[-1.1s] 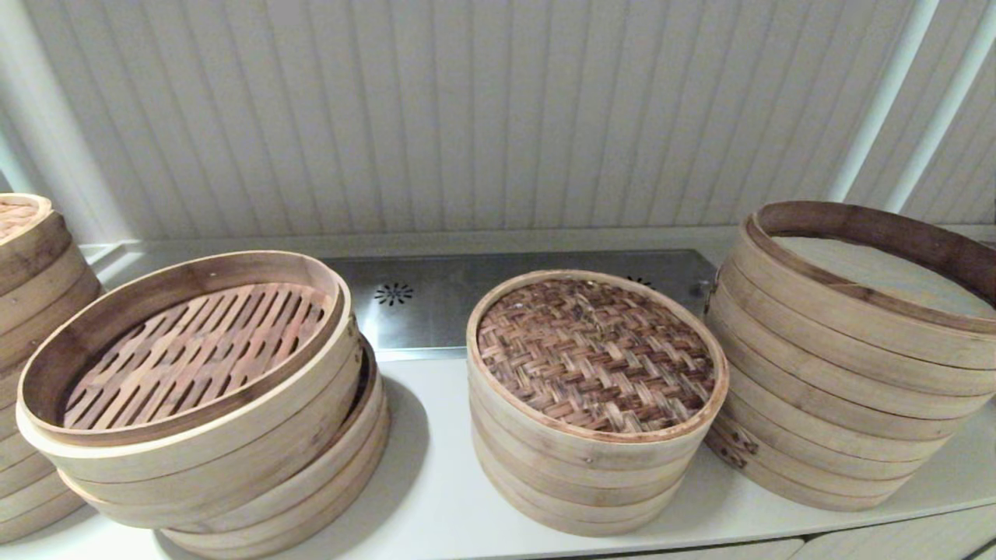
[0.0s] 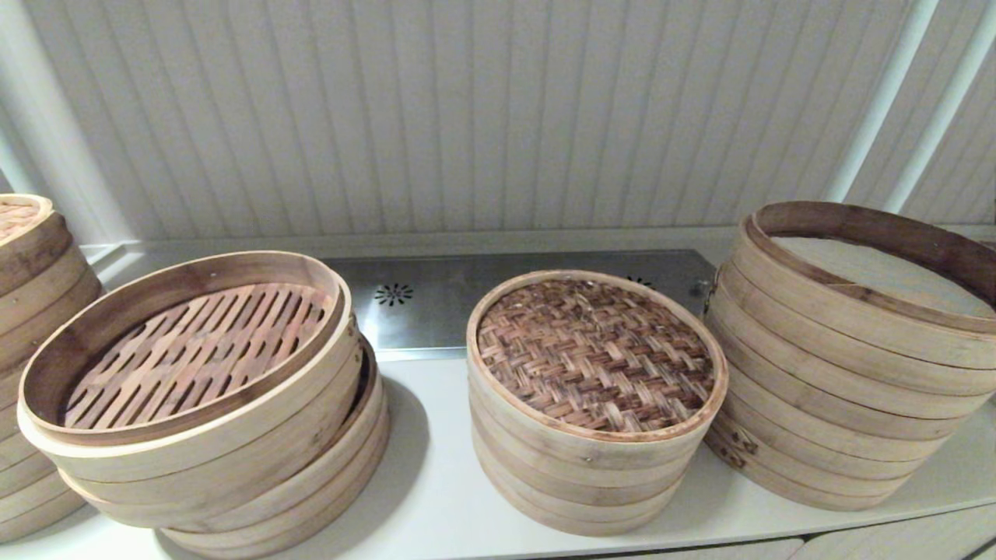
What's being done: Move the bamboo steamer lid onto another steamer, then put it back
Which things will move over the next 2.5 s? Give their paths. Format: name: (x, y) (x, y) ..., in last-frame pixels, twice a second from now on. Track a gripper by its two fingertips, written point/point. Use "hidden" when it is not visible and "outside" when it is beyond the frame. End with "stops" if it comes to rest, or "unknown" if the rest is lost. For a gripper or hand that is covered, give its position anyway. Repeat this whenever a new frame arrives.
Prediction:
robot's right gripper: outside (985, 558)/(989, 558) outside outside outside outside

